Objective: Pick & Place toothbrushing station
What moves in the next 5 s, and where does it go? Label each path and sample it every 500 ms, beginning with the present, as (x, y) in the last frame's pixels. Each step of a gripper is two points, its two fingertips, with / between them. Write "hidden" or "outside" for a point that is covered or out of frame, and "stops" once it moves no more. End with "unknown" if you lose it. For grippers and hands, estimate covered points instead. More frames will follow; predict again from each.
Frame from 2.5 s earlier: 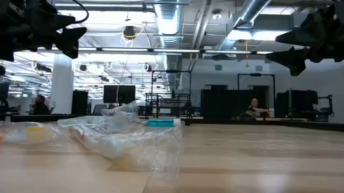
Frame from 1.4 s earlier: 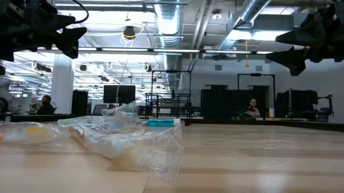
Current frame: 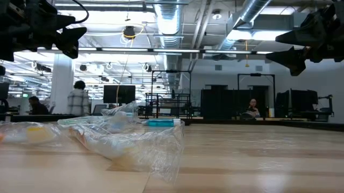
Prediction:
robot's left gripper: (88, 32)/(78, 23) (88, 32)/(78, 23) (88, 32)/(78, 23) (88, 32)/(78, 23) (88, 32)/(78, 22) (93, 33)/(87, 25) (99, 40)/(96, 32) (102, 45)/(100, 36) (103, 43)/(102, 33) outside (145, 1)/outside
robot's right gripper: (274, 42)/(266, 57) (274, 42)/(266, 57) (274, 42)/(266, 57) (274, 42)/(266, 57) (274, 42)/(266, 57) (274, 42)/(266, 57) (272, 44)/(265, 58) (266, 42)/(263, 56) (267, 20)/(263, 40) outside outside

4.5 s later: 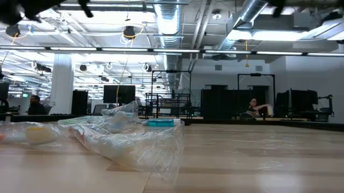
small teal bottle: hidden hidden hidden hidden hidden hidden hidden hidden (105, 110) (125, 66) (148, 42)
robot's left gripper: outside (145, 1)/outside (138, 52)/(139, 51) (109, 83)/(114, 82) (101, 107)/(109, 106) (106, 110)/(113, 110) (103, 120)/(110, 120) (98, 124)/(102, 124) (106, 120)/(109, 119) (134, 63)/(136, 61) (149, 28)/(151, 24)

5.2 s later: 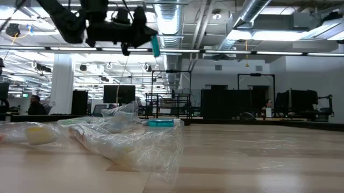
small teal bottle: (155, 45) (163, 63) (164, 77) (163, 83) (164, 89) (166, 95) (171, 100) (169, 112) (167, 117) stops
robot's left gripper: (157, 38)/(159, 35) (164, 54)/(166, 52) (166, 67)/(168, 66) (165, 72)/(167, 71) (167, 73)/(169, 72) (169, 87)/(171, 87) (170, 87)/(173, 87) (169, 87)/(176, 85) (169, 53)/(175, 51) (155, 43)/(158, 36) (147, 51)/(148, 40)
robot's right gripper: outside outside outside outside outside outside outside outside outside outside/(230, 2) (208, 12)/(211, 25)

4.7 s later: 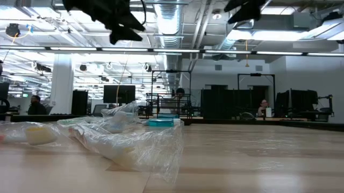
robot's left gripper: (141, 40)/(143, 30) (159, 69)/(160, 61) (164, 100)/(166, 97) (162, 106)/(163, 106) (162, 114)/(162, 115) (171, 93)/(172, 91) (160, 14)/(163, 5) (141, 20)/(144, 12) (138, 25)/(140, 19) (136, 30)/(139, 26) (137, 37)/(139, 33)
robot's right gripper: (221, 12)/(225, 23) (209, 5)/(212, 18) outside/(219, 9) outside/(218, 8) outside/(216, 5) outside (216, 22)/(215, 36) (181, 62)/(184, 76) (172, 93)/(177, 105) (175, 101)/(177, 106) (178, 101)/(180, 105)

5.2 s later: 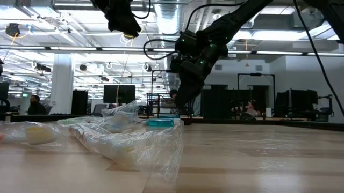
robot's left gripper: (137, 36)/(140, 32) (139, 35)/(141, 31) (140, 34)/(142, 29) (141, 32)/(143, 27) (142, 31)/(144, 26) (142, 31)/(145, 25) (142, 31)/(145, 25) (138, 46)/(140, 40) (139, 73)/(141, 68) (159, 90)/(159, 90) (162, 103)/(162, 103)
robot's right gripper: (177, 104)/(179, 108) (175, 112)/(176, 114) (172, 109)/(175, 114) (166, 105)/(170, 110) (163, 102)/(163, 102) (164, 102)/(164, 102) (164, 103)/(164, 103) (160, 95)/(160, 95) (162, 14)/(162, 14) (171, 3)/(171, 3) outside

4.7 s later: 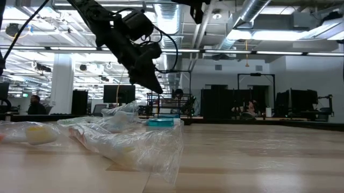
small teal bottle: (167, 117) (167, 117) (167, 117) (167, 117) (167, 117) (167, 117) (169, 117) (173, 117) (176, 117) stops
teal bottle with white cap: (164, 123) (165, 123) (166, 122) (168, 122) (174, 123) (182, 123) stops
black wire caddy: (169, 108) (169, 108) (169, 108) (169, 108) (169, 108) (170, 108) (171, 108) (175, 108) (178, 109) stops
robot's left gripper: (162, 93)/(162, 93) (163, 107)/(163, 107) (161, 108)/(161, 108) (163, 117)/(163, 117) (164, 123)/(164, 123) (186, 99)/(186, 99) (174, 106)/(174, 106) (180, 108)/(180, 108) (186, 71)/(186, 71) (139, 69)/(139, 69) (115, 75)/(115, 75)
robot's right gripper: (171, 1)/(171, 1) outside outside outside outside outside outside outside outside (206, 91)/(206, 91) (186, 109)/(186, 109)

